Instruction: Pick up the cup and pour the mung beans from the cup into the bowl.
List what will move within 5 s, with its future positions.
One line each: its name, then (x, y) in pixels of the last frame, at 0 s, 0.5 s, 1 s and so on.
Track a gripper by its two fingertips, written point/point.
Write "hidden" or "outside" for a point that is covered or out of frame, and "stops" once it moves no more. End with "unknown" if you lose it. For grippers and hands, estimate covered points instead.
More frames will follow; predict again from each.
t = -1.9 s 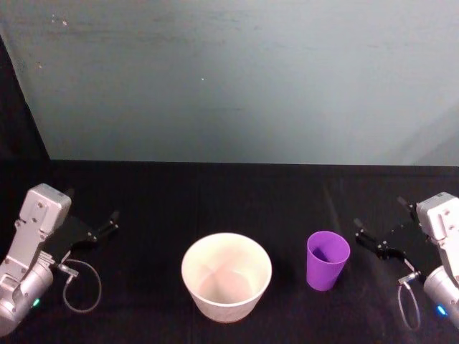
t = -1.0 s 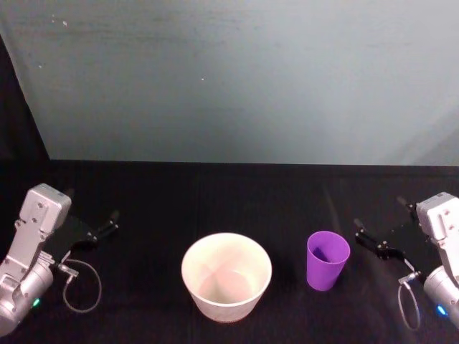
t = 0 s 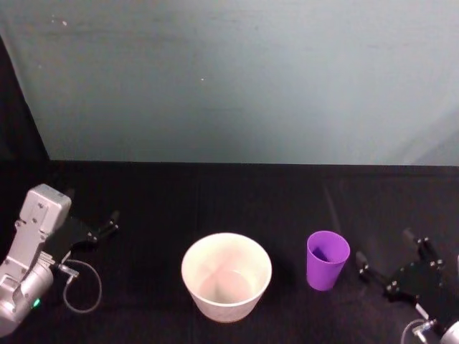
purple cup: (326, 260) (326, 260) (326, 260) (325, 259) (324, 259) (323, 258) (323, 258) (323, 258) (323, 257) (323, 257) (332, 224)
robot's right gripper: (360, 260)/(404, 238) (326, 278)/(367, 256) (311, 266)/(349, 247) (304, 256)/(341, 238) (300, 255)/(336, 237) (300, 255)/(336, 237) (300, 255)/(336, 237) (300, 255)/(336, 237) (303, 252)/(332, 238) (304, 252)/(331, 238) (312, 234)/(340, 221)

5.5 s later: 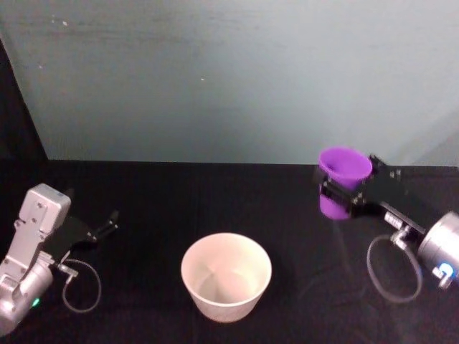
purple cup: (343, 183) (350, 149) stops
robot's right gripper: (320, 174)/(349, 157) (326, 134)/(356, 116) (326, 137)/(356, 119) stops

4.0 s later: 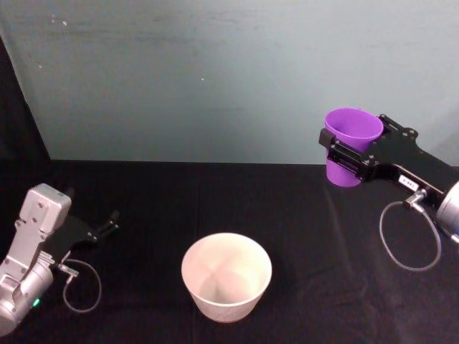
purple cup: (351, 146) (351, 146) (351, 146) (351, 146) (351, 146) (348, 151) (336, 166) (318, 187) (301, 202) (288, 211) (285, 217)
robot's right gripper: (326, 138)/(356, 120) (326, 138)/(356, 120) (326, 138)/(356, 120) (326, 138)/(356, 120) (326, 138)/(356, 120) (326, 139)/(356, 120) (315, 163)/(343, 146) (295, 184)/(322, 165) (279, 210)/(304, 182) (271, 229)/(288, 194) (271, 236)/(282, 198)

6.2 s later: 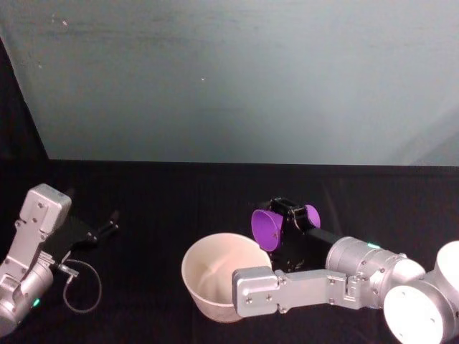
purple cup: (284, 226) (284, 227) (283, 228) (282, 226) (281, 224) (280, 223) (279, 223) (276, 222) (287, 216) (314, 203) (342, 190)
mung beans: hidden hidden (263, 249) (255, 257) (235, 272) (227, 279) (224, 283) stops
robot's right gripper: (268, 245)/(267, 208) (270, 249)/(265, 214) (270, 250)/(261, 218) (269, 249)/(259, 217) (269, 247)/(258, 215) (269, 245)/(256, 214) (269, 246)/(254, 216) (270, 244)/(251, 218) (270, 240)/(252, 215) (295, 215)/(301, 179) (324, 197)/(353, 167)

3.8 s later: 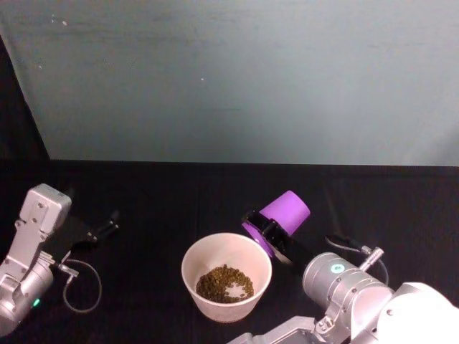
purple cup: (275, 221) (303, 208) (331, 195) (344, 197) (344, 211) (339, 218) (344, 234) (343, 234) (337, 233) (334, 234) (327, 241)
robot's right gripper: (271, 242)/(250, 218) (283, 225)/(275, 193) (316, 201)/(340, 166) (331, 196)/(362, 174) (322, 208)/(351, 189) (318, 220)/(343, 195) (321, 239)/(344, 209) (320, 239)/(343, 209) (316, 236)/(337, 207) (314, 235)/(334, 212) (304, 242)/(324, 222)

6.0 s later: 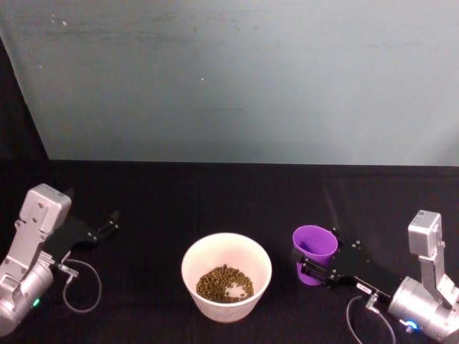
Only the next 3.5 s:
robot's right gripper: (296, 254)/(315, 233) (295, 256)/(318, 230) (294, 258)/(320, 229) (302, 243)/(332, 212) (332, 226)/(369, 201) (384, 236)/(429, 218) (398, 241)/(443, 225) (397, 241)/(442, 225)

